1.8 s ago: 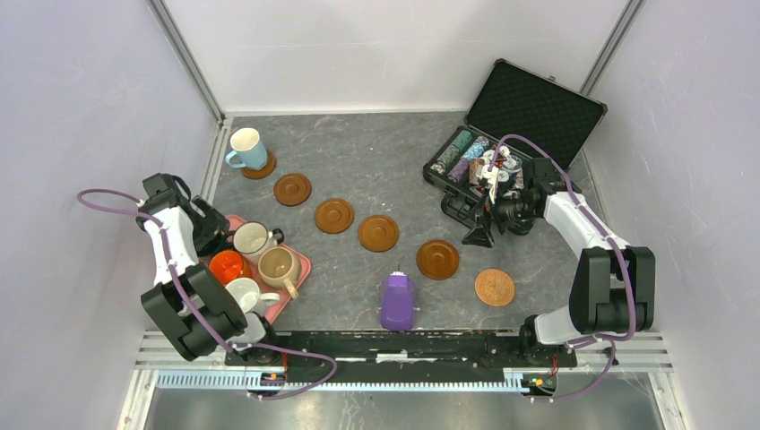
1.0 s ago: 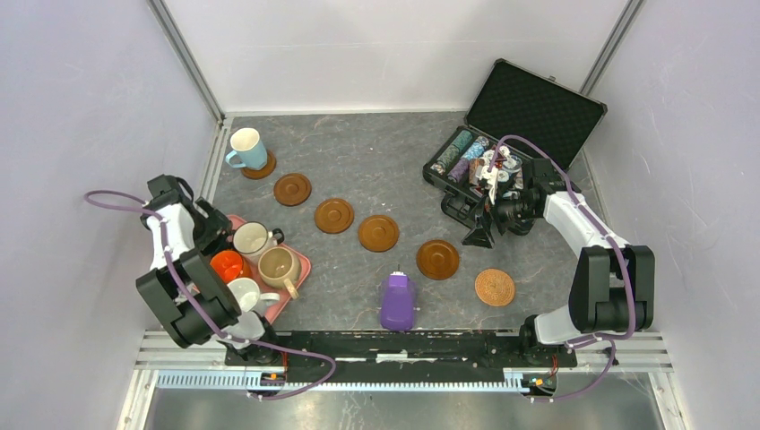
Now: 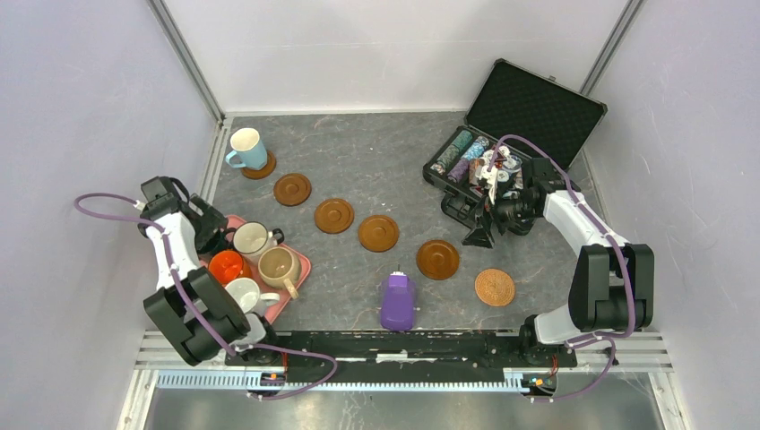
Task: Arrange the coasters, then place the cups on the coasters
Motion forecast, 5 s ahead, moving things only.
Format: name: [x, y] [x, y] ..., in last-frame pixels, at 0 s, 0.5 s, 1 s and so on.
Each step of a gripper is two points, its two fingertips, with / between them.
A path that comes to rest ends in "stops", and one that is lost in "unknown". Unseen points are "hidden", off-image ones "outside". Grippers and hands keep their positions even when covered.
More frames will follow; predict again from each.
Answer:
dark green mug: [215, 241] [215, 241] [215, 241] [215, 241] [217, 237] [218, 234] [221, 233] [222, 232] [222, 231] [225, 226] [227, 226]
robot's left gripper: [200, 256]/[222, 230] [203, 257]/[221, 229] [204, 258]/[221, 230] [201, 255]/[223, 231] [200, 244]/[230, 233] [202, 234]/[230, 235] [201, 236]/[232, 236] [204, 251]/[235, 245] [216, 253]/[228, 250] stops

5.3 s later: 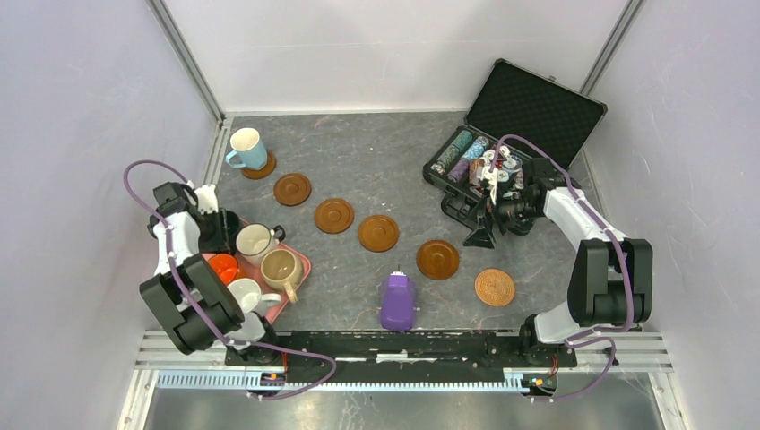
dark green mug: [227, 227] [228, 227] [228, 226] [228, 224] [229, 222] [231, 217] [235, 200] [253, 183] [270, 177] [282, 179] [284, 180]
robot's left gripper: [217, 249]/[230, 247] [214, 239]/[232, 238] [222, 243]/[233, 243] [224, 247]/[234, 246] [226, 249]/[231, 248] [226, 243]/[230, 243] [228, 224]/[232, 224] [241, 207]/[245, 209] [257, 193]/[260, 195] [269, 194]/[272, 195] [271, 194]/[273, 196]
robot's right gripper: [463, 242]/[468, 218] [465, 241]/[471, 217] [465, 242]/[471, 218] [466, 242]/[471, 219] [466, 242]/[471, 219] [466, 243]/[471, 219] [466, 243]/[471, 220] [466, 243]/[471, 221] [470, 240]/[475, 219] [472, 232]/[483, 212] [472, 232]/[483, 211]

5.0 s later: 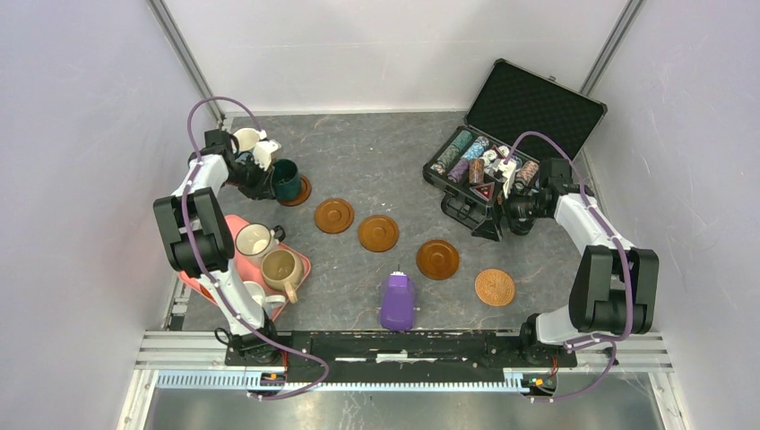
robot's left gripper: [270, 193]/[273, 195] [272, 192]/[275, 194] [274, 191]/[277, 195] [259, 178]/[277, 194] [224, 170]/[253, 186] [200, 233]/[219, 250] [205, 239]/[218, 247] [216, 241]/[227, 248] [205, 252]/[214, 258] [188, 272]/[200, 280] [176, 273]/[191, 289]

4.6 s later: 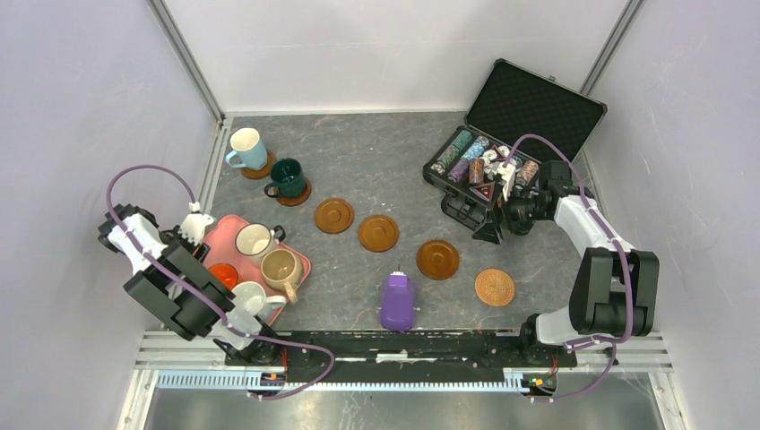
orange mug: [222, 277] [222, 277] [227, 276] [226, 271] [214, 258] [226, 214] [271, 176] [316, 201] [326, 203] [330, 206] [330, 208]
robot's left gripper: [184, 270]/[198, 281] [179, 278]/[192, 296] [204, 287]/[212, 303] [204, 295]/[206, 298] [195, 282]/[197, 285] [211, 236]/[215, 238] [261, 195]/[264, 196] [302, 221]/[305, 223] [311, 221]/[314, 223] [316, 222]/[319, 224] [318, 223]/[321, 225]

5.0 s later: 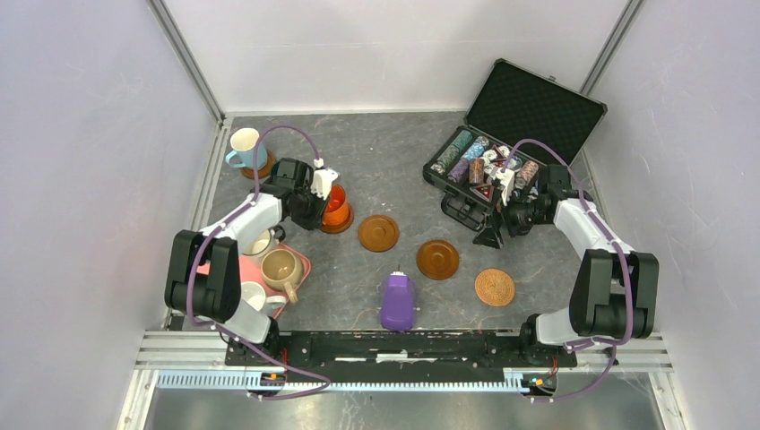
white mug with black rim and handle: [257, 242] [257, 242] [257, 242] [257, 242] [255, 242] [246, 241] [233, 251] [229, 257] [229, 260] stops
robot's left gripper: [318, 223]/[321, 225] [311, 220]/[325, 230] [289, 204]/[311, 219] [267, 213]/[283, 226] [266, 213]/[280, 225] [239, 211]/[255, 220] [212, 222]/[232, 229] [192, 219]/[216, 229] [198, 217]/[218, 226] [195, 241]/[210, 247] [169, 249]/[192, 259]

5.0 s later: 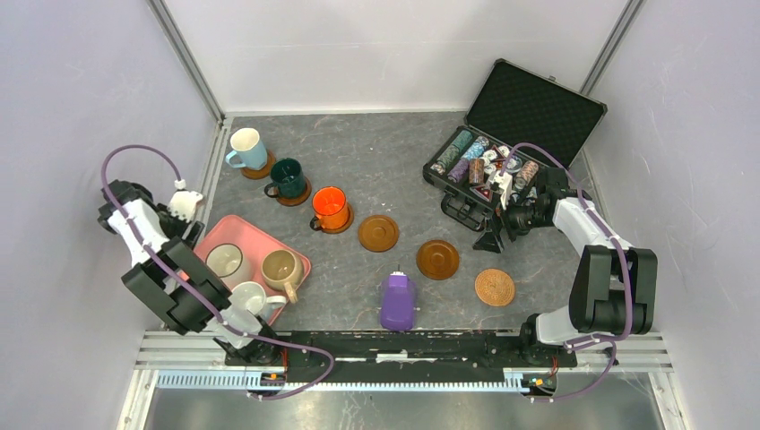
white mug with black rim and handle: [229, 264] [230, 263] [231, 262] [233, 261] [221, 249] [221, 221] [278, 175] [344, 174] [375, 212] [378, 221] [377, 223]
robot's left gripper: [168, 249]/[190, 259] [191, 263]/[203, 281] [211, 269]/[216, 281] [213, 276]/[214, 278] [204, 267]/[206, 269] [205, 243]/[208, 244] [264, 193]/[267, 195] [331, 189]/[334, 191] [357, 230]/[360, 232] [366, 234]/[368, 236] [365, 237]/[368, 238]
robot's right gripper: [473, 245]/[484, 224] [473, 246]/[484, 225] [473, 247]/[484, 226] [473, 247]/[483, 227] [473, 245]/[484, 225] [473, 241]/[484, 221] [475, 235]/[491, 216] [486, 226]/[509, 209] [494, 225]/[520, 210] stops

